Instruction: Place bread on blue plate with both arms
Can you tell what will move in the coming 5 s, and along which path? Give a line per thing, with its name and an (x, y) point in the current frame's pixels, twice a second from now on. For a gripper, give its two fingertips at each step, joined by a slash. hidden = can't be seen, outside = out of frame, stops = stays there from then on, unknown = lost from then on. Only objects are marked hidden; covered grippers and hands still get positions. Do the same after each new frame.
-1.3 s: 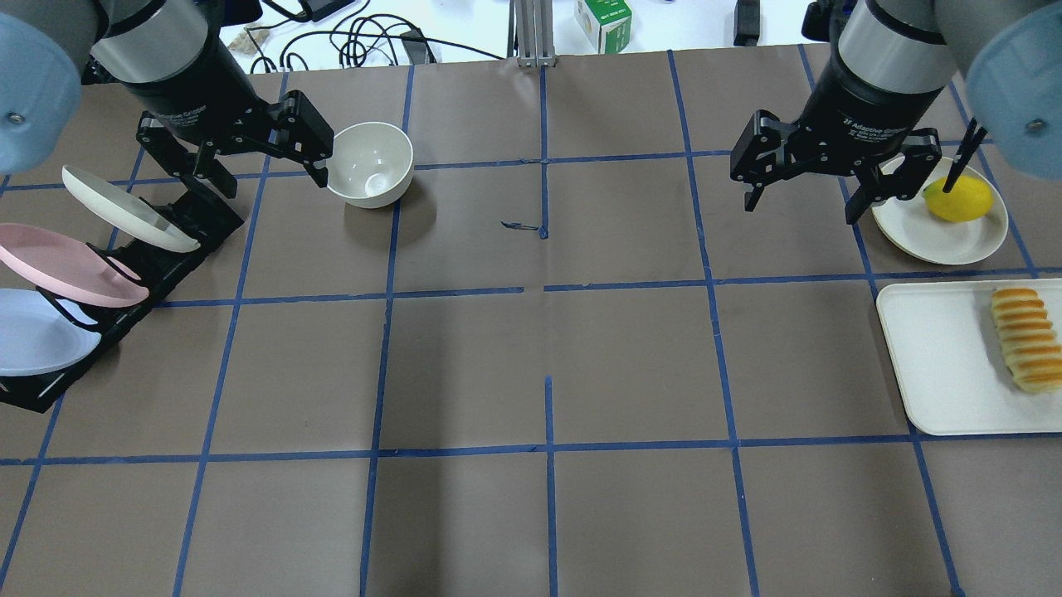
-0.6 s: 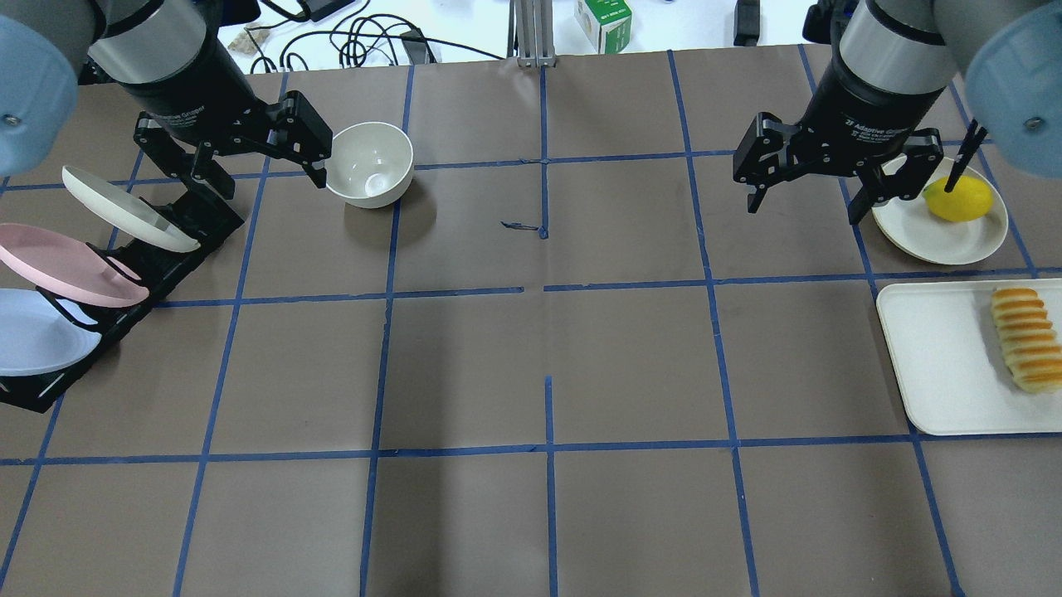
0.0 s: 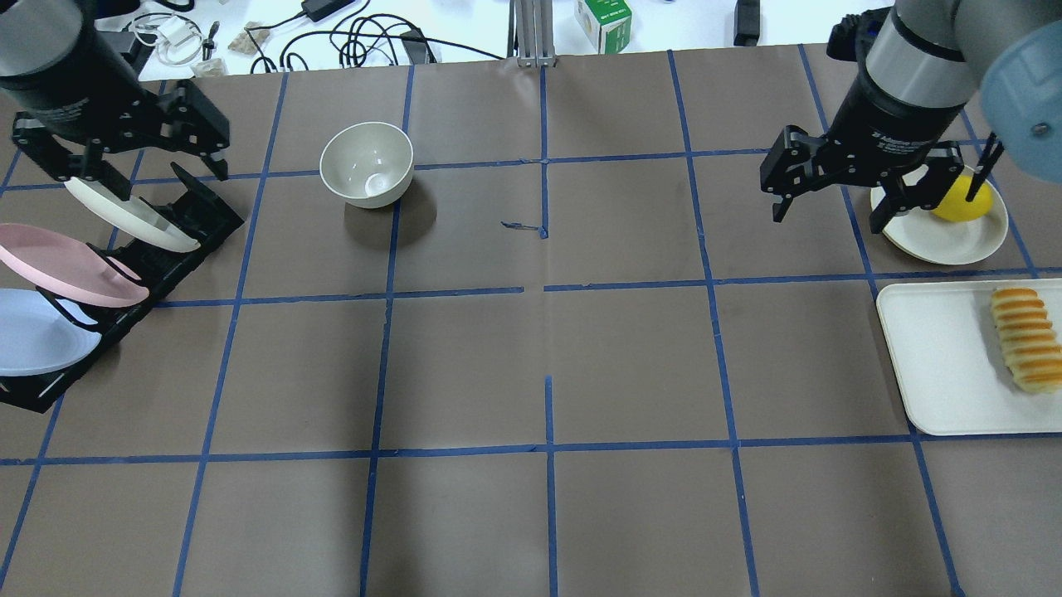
blue plate: (20, 332) (20, 332) (20, 332) (20, 332) (20, 332) (20, 332) (15, 332) (10, 331) (4, 324) (42, 316) (84, 307)
ridged bread loaf: (1029, 338) (1029, 338) (1029, 338) (1029, 338) (1029, 338) (1029, 338) (1036, 326) (1042, 312) (1007, 278) (954, 274) (899, 272)
robot's left gripper: (130, 195)/(219, 176) outside/(12, 208) outside outside outside outside outside outside outside outside outside
robot's right gripper: (780, 217)/(869, 228) (894, 235)/(977, 246) (983, 274)/(1057, 276) (1014, 299)/outside (1006, 311)/outside (993, 322)/(1051, 325) (1013, 331)/(1025, 332) (1028, 296)/(1040, 298) (992, 257)/(1002, 258) (929, 251)/(939, 252) (879, 249)/(889, 249)

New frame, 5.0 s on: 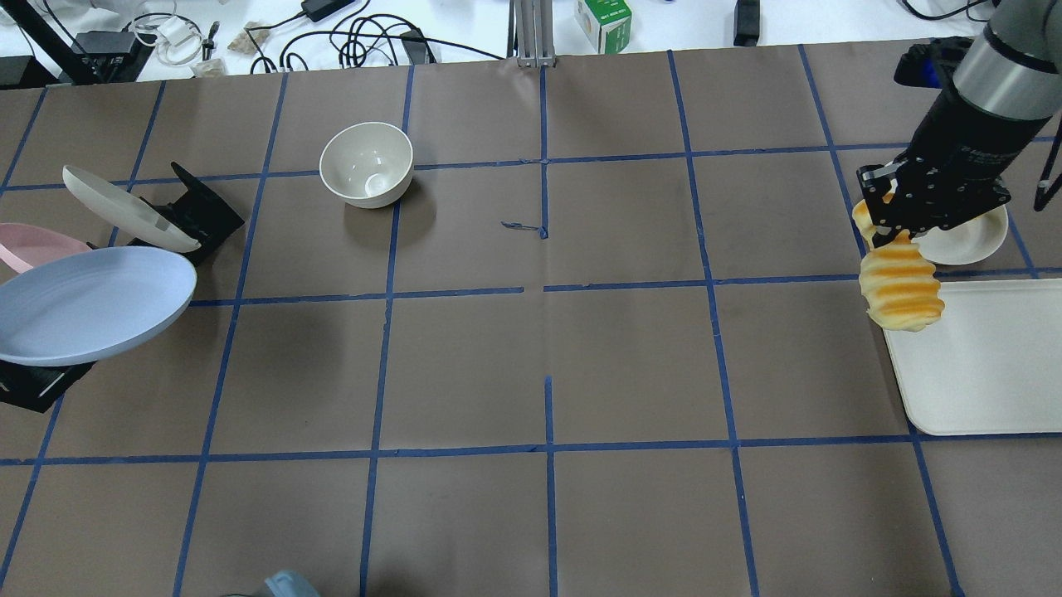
blue plate: (85, 307) (314, 222) (473, 224) (530, 263) (536, 275) (541, 287) stops
ridged bread loaf: (898, 272) (844, 277) (821, 279) (789, 280) (715, 279) (640, 277) (577, 290) (535, 300) (533, 296) stops
robot's left gripper: outside (227, 240)/(227, 240) (420, 253)/(420, 253) (471, 293)/(471, 293) (481, 306)/(488, 302) (430, 265)/(479, 244) (326, 208)/(402, 186) (285, 203)/(367, 192) (277, 197)/(360, 188) stops
robot's right gripper: (877, 249)/(887, 249) (826, 252)/(836, 253) (806, 254)/(816, 254) (778, 251)/(788, 252) (689, 250)/(698, 251) (634, 242)/(642, 243) (562, 272)/(569, 273) (529, 281)/(537, 282) (516, 267)/(559, 273) (540, 236)/(601, 247) (641, 208)/(713, 217)

